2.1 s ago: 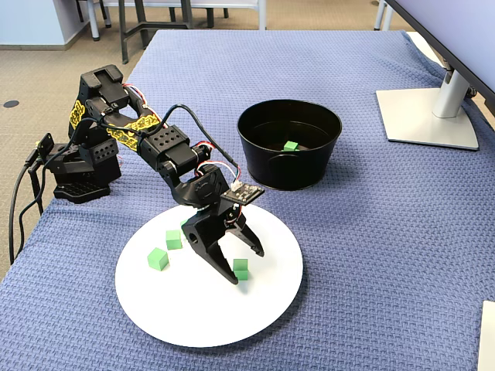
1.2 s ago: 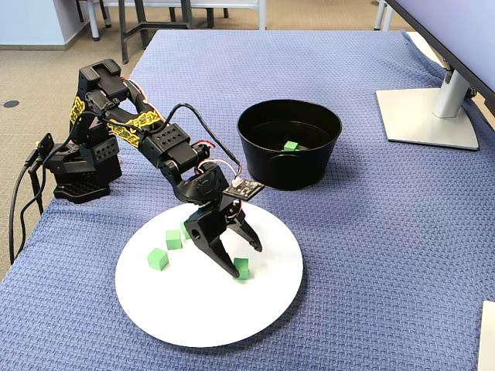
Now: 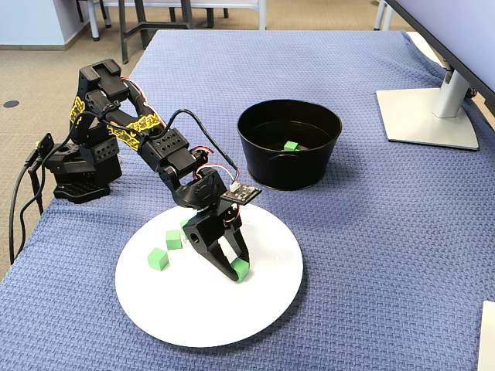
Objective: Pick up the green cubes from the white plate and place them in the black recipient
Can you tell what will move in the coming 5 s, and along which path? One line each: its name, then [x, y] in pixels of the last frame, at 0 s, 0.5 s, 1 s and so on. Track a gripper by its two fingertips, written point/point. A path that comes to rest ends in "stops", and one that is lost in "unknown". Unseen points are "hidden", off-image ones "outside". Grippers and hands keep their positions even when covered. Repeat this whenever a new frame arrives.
green cube: [240, 270] [244, 204] [249, 139] [251, 100] hidden hidden hidden hidden hidden hidden hidden
gripper: [242, 280]/[244, 278] [229, 249]/[232, 247] [218, 147]/[221, 145] [268, 97]/[270, 95] [277, 104]/[302, 84] [236, 135]/[260, 120] [195, 178]/[223, 162] [182, 210]/[210, 198] [186, 216]/[209, 202] [191, 224]/[212, 211] [186, 229]/[208, 216]

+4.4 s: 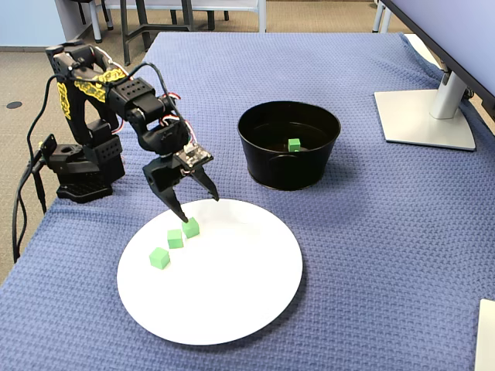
green cube: [189, 228] [189, 228] [189, 228] [189, 228] [189, 228] [189, 228] [185, 231] [182, 210] [216, 145] [263, 116] [275, 142]
gripper: [190, 224]/[212, 210] [188, 227]/[210, 214] [186, 230]/[207, 218] [187, 232]/[207, 220] [185, 234]/[204, 223] [182, 243]/[199, 234] [183, 243]/[187, 241] [178, 226]/[181, 225] [215, 153]/[218, 151] [266, 115]/[268, 114] [277, 123]/[309, 104]

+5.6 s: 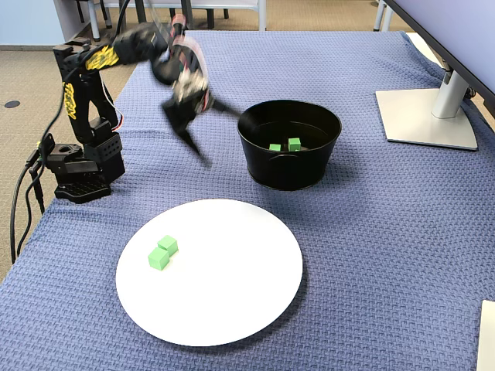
green cube: [168, 246] [168, 246] [168, 246] [168, 246] [168, 246] [168, 246] [168, 246] [167, 246] [165, 245] [160, 216] [207, 130]
gripper: [213, 167]/[252, 146] [174, 223]/[209, 209] [158, 239]/[185, 243] [156, 233]/[172, 247] [159, 239]/[173, 255] [165, 237]/[179, 249] [165, 243]/[182, 254] [167, 246]/[179, 254] [167, 246]/[169, 247] [160, 222]/[162, 223] [208, 132]/[210, 132]

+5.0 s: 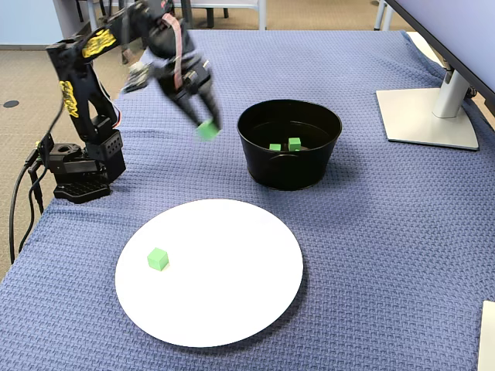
green cube: [207, 130] [275, 117] [301, 152] stops
gripper: [208, 132]/[210, 132] [274, 119]/[277, 118] [274, 107]/[290, 97] [199, 163]/[199, 163] [166, 231]/[182, 231] [152, 249]/[180, 252] [151, 254]/[178, 257] [149, 263]/[173, 266] [151, 268]/[171, 272] [152, 265]/[169, 268] [152, 263]/[155, 264]

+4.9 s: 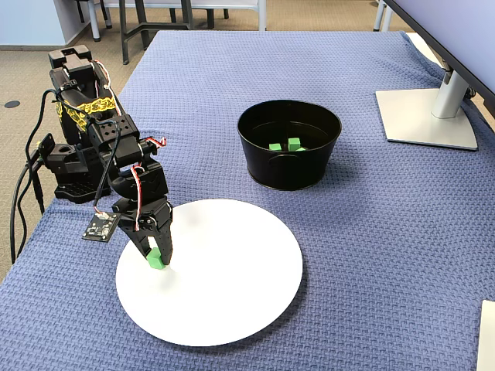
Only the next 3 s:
green cube: [156, 258] [152, 234] hidden hidden hidden hidden hidden
gripper: [152, 263]/[155, 264] [150, 243]/[153, 243] [217, 129]/[219, 128] [273, 122]/[290, 113] [242, 109]/[246, 106] [170, 158]/[170, 158] [153, 169]/[153, 169]

